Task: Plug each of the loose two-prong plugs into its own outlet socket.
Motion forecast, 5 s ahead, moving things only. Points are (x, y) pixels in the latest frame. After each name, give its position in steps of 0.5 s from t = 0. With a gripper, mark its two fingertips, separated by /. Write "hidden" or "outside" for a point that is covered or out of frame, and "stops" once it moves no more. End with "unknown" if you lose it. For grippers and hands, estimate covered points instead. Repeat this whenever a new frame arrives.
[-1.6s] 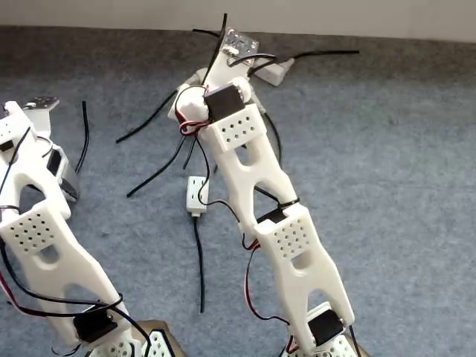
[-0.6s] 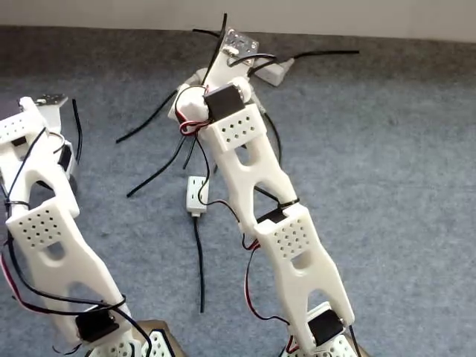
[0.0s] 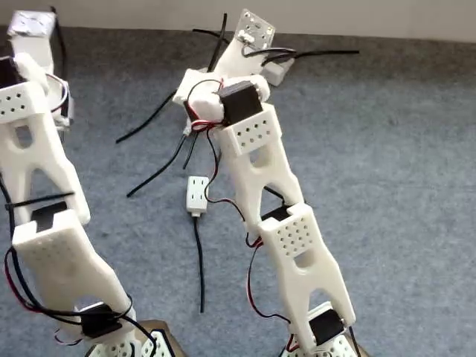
white two-prong plug with black cord: (61, 97) (64, 92) (67, 87) (83, 92) (108, 105) (119, 110) (123, 111) (137, 120) (159, 133) (167, 135) (165, 131)
left gripper: (54, 134)/(63, 132) (67, 116)/(74, 113) (80, 99)/(85, 93) (100, 98)/(103, 91) (125, 110)/(125, 103) (138, 114)/(135, 107) (142, 116)/(138, 110) (154, 121)/(151, 115) (173, 128)/(171, 121) (180, 135)/(180, 129) (178, 143)/(182, 139)
right gripper: (228, 111)/(234, 109) (232, 110)/(238, 108) (236, 109)/(242, 107) (239, 109)/(245, 106) (241, 109)/(247, 106) (237, 130)/(242, 127) (218, 152)/(224, 149) (222, 146)/(228, 143) (244, 127)/(250, 124) (270, 119)/(276, 117) (298, 119)/(304, 118)

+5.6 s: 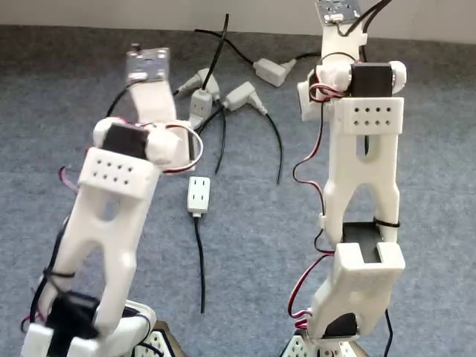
white two-prong plug with black cord: (162, 126) (199, 144) (196, 148) (193, 152) (192, 156) (192, 159) (191, 161) (182, 160) (173, 161) (171, 153) (172, 114)
white outlet socket with black cord: (198, 208) (198, 208) (198, 208) (198, 208) (197, 208) (197, 208) (196, 208) (189, 208) (178, 209) (173, 198) (175, 158)
left gripper: (176, 153)/(184, 151) (199, 170)/(202, 174) (197, 172)/(199, 177) (196, 174)/(198, 179) (195, 177)/(197, 182) (195, 181)/(196, 185) (194, 182)/(196, 187) (179, 187)/(192, 187) (163, 195)/(188, 192) (157, 189)/(186, 188) (163, 149)/(186, 146)

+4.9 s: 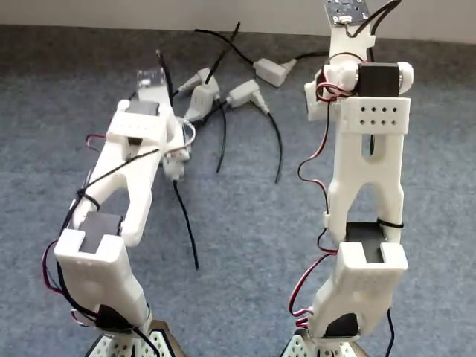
white two-prong plug with black cord: (172, 128) (175, 83) (181, 78) (181, 92) (180, 102) stops
white outlet socket with black cord: (174, 171) (180, 126) (187, 115) (188, 131) (189, 139) stops
joined white plug and socket with black cords: (198, 106) (192, 100) (185, 97) stops
joined white plug and socket with black cords: (247, 100) (265, 91) (280, 91) stops
left gripper: (162, 162)/(184, 160) (168, 117)/(191, 114) (175, 106)/(198, 103) (167, 101)/(208, 79) (126, 36)/(190, 16) (39, 115)/(129, 98) (0, 308)/(88, 291) (19, 312)/(113, 322) (88, 222)/(159, 221) (119, 220)/(178, 219) (126, 240)/(180, 241)
right gripper: (338, 120)/(344, 120) (338, 120)/(344, 120) (338, 120)/(344, 120) (338, 120)/(344, 120) (341, 100)/(347, 100) (378, 40)/(385, 40) (428, 124)/(436, 125) (413, 254)/(421, 254) (344, 200)/(350, 201) (319, 213)/(325, 213) (316, 233)/(322, 232)

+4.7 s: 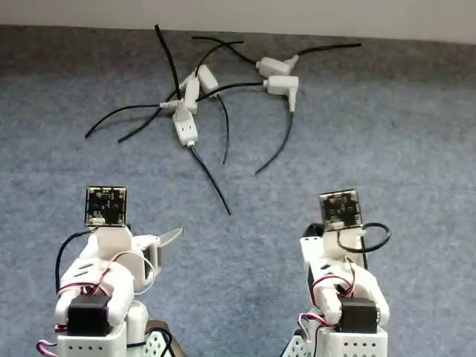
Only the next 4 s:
left gripper: (128, 227)/(182, 228) (125, 248)/(178, 249) (137, 251)/(173, 255) (137, 251)/(159, 254) (137, 251)/(146, 253) stops
right gripper: (312, 225)/(318, 225) (319, 238)/(325, 237) (318, 248)/(324, 247) stops

